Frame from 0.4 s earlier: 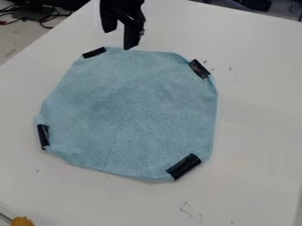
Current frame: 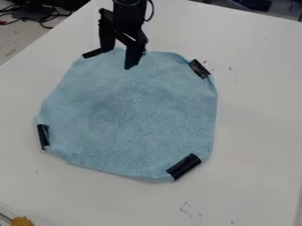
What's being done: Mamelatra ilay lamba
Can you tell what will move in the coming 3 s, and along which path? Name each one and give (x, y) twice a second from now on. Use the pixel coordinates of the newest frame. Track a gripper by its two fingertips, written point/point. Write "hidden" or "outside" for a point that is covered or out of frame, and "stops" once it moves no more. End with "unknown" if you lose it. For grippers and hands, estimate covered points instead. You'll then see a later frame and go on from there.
light blue cloth with black taped corners: (131, 112) (131, 112) (131, 112) (125, 121) (116, 136) (106, 151) (101, 159)
black robot gripper: (104, 52)/(127, 69) (108, 74)/(134, 88) (113, 96)/(140, 107) (108, 111)/(138, 120) (98, 120)/(130, 129) (88, 129)/(122, 138) (83, 134)/(118, 143)

